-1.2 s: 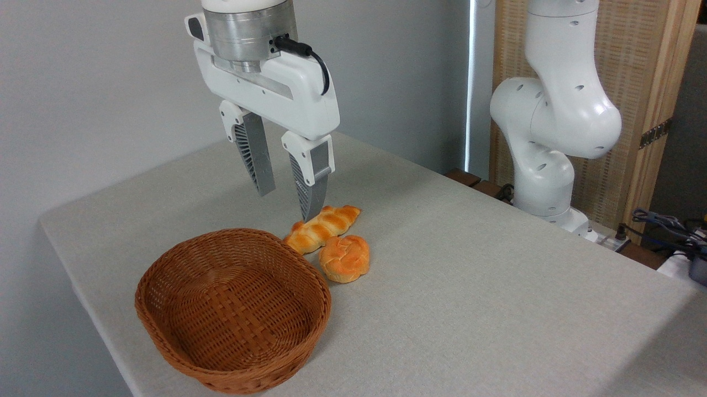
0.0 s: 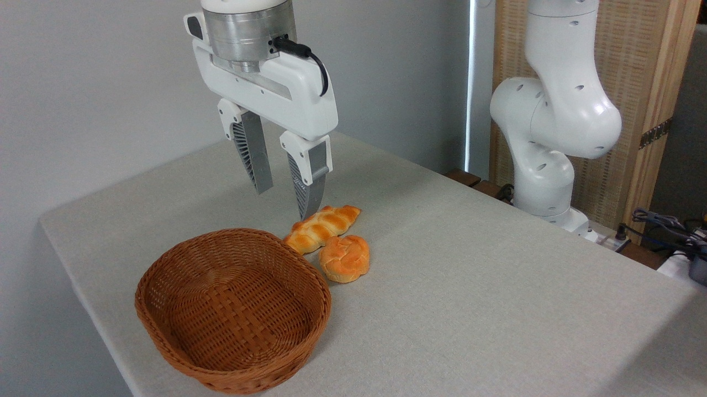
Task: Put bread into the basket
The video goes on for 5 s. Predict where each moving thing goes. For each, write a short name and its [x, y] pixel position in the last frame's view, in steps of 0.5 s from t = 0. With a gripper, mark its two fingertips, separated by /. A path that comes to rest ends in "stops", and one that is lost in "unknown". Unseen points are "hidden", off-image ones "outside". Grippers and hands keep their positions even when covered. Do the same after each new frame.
white gripper with grey fingers: [264, 191]/[308, 217] [281, 189]/[323, 214] [301, 190]/[340, 214] [314, 198]/[351, 222] [314, 217]/[349, 242] [320, 228]/[353, 254] [327, 232]/[359, 258] [328, 239]/[362, 265] [332, 245]/[363, 268] [336, 247]/[358, 265] [336, 240]/[358, 259]

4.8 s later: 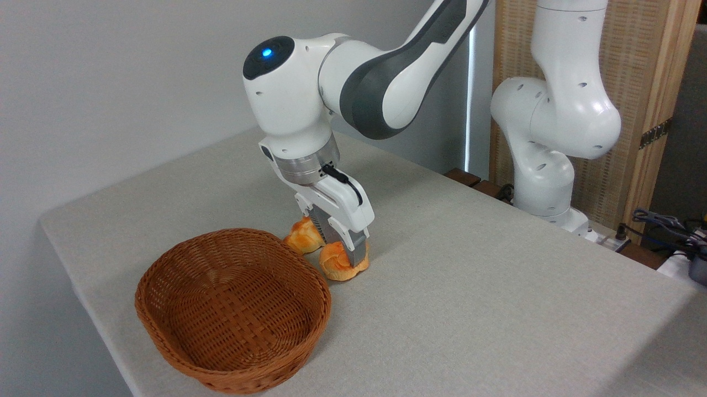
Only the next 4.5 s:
round orange bread roll: [345, 257] [347, 246] [305, 220] [261, 219] [233, 229] [220, 236] [231, 270] [242, 294] stops
white gripper with grey fingers: [336, 246]/[358, 265] [337, 232]/[359, 250] [299, 210]/[319, 225] [257, 210]/[276, 225] [229, 217]/[246, 236] [218, 223]/[234, 244] [213, 217]/[237, 247] [215, 210]/[243, 244] [237, 188]/[273, 220] [251, 171]/[288, 200]

